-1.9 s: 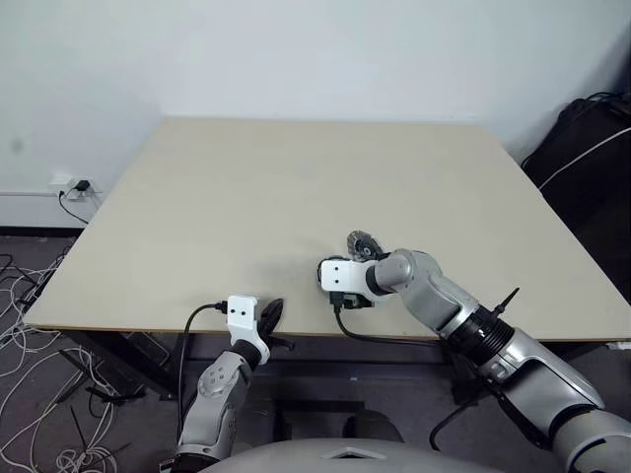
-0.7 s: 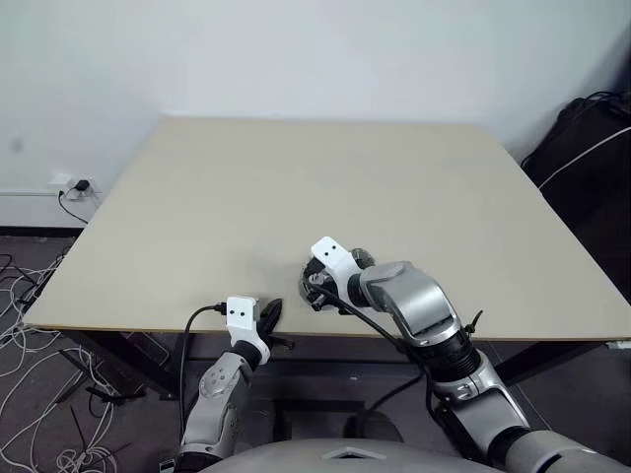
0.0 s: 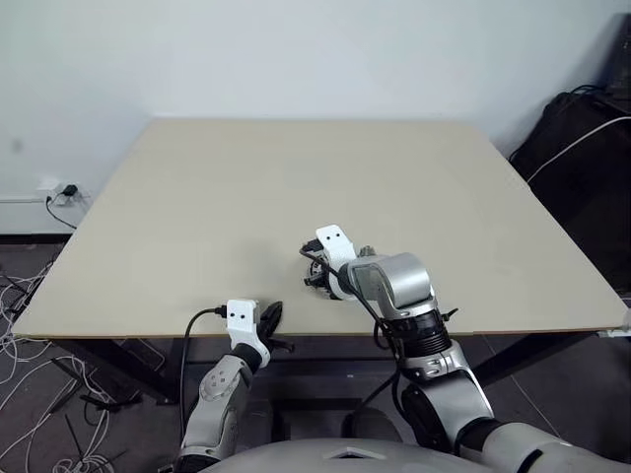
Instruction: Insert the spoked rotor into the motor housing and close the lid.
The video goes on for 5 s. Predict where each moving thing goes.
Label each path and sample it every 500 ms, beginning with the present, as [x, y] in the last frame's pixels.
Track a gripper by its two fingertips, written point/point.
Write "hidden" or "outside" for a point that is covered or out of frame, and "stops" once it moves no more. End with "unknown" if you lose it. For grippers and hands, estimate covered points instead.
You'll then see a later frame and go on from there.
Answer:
right gripper: [305, 282]/[335, 262] [292, 250]/[319, 223] [335, 233]/[346, 204] [353, 270]/[366, 252] [340, 276]/[348, 257] [327, 273]/[336, 256] [322, 268]/[332, 253] [314, 266]/[330, 244] [314, 282]/[331, 255] [316, 277]/[332, 255] [314, 277]/[331, 255]

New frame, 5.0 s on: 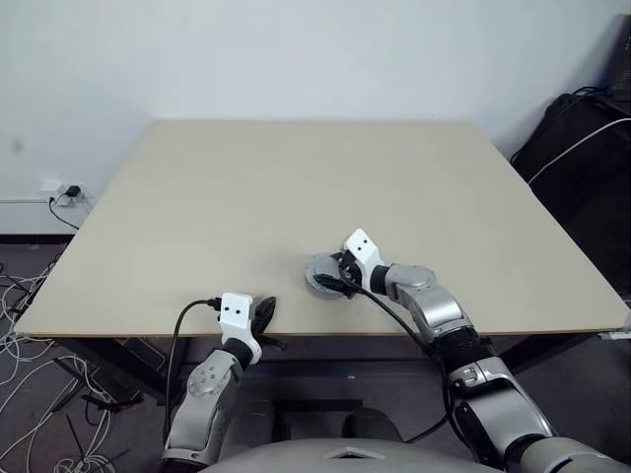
left gripper: [272, 297]/[276, 298] [272, 297]/[276, 298] [272, 297]/[276, 298] [275, 268]/[279, 269] [287, 264]/[290, 266] [305, 267]/[306, 270] [313, 268]/[314, 271] [316, 267]/[317, 270] [316, 267]/[317, 270] [313, 268]/[314, 271] [310, 268]/[311, 271]
right gripper: [314, 277]/[331, 255] [312, 277]/[329, 255] [312, 277]/[329, 256] [312, 277]/[329, 256] [311, 277]/[329, 257] [311, 278]/[329, 257] [318, 276]/[342, 257] [340, 265]/[368, 258] [339, 267]/[364, 269] [328, 270]/[346, 278] [318, 274]/[327, 287]

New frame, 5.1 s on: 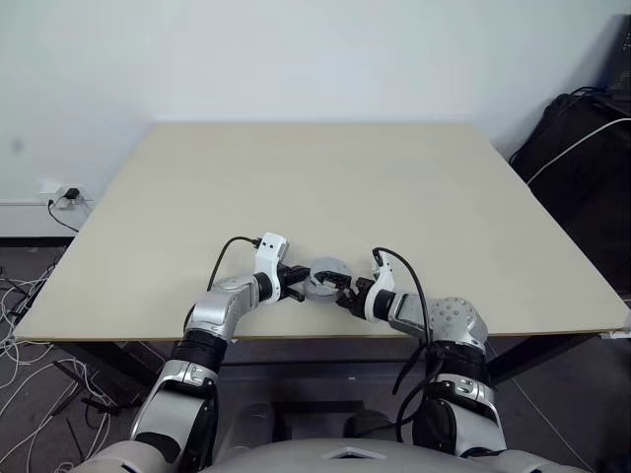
grey motor housing with hinged lid: [328, 280] [328, 280] [326, 277] [322, 280] [317, 277] [307, 264] [293, 259] [282, 265] [277, 270] [264, 268] [241, 246]
left gripper: [310, 268]/[311, 271] [311, 269]/[312, 272] [307, 270]/[308, 273] [288, 267]/[290, 270] [268, 275]/[270, 278] [268, 268]/[271, 277] [275, 260]/[281, 285] [274, 261]/[279, 285] [271, 263]/[274, 283] [262, 258]/[264, 276] [239, 237]/[242, 252]
right gripper: [315, 275]/[323, 289] [321, 278]/[328, 290] [325, 275]/[332, 288] [324, 278]/[331, 291] [322, 275]/[329, 291] [316, 262]/[322, 282] [304, 258]/[312, 279] [300, 265]/[307, 282] [301, 270]/[308, 283] [303, 279]/[315, 280] [308, 291]/[335, 267]

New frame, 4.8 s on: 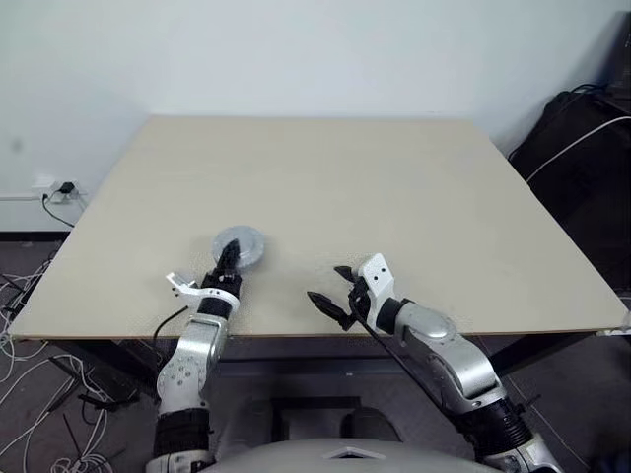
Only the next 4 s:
grey motor housing with hinged lid: [239, 248] [246, 241] [253, 235] [243, 247] [240, 251] [243, 248] stops
left gripper: [237, 239]/[240, 255] [245, 231]/[247, 246] [252, 223]/[253, 236] [228, 244]/[258, 256] [214, 283]/[257, 288] [206, 279]/[248, 280] [211, 278]/[253, 278] [221, 279]/[262, 283] [224, 281]/[264, 287]
right gripper: [308, 292]/[334, 268] [308, 289]/[335, 266] [308, 287]/[336, 264] [311, 292]/[340, 273] [332, 283]/[366, 272] [361, 282]/[398, 279] [370, 280]/[409, 280] stops

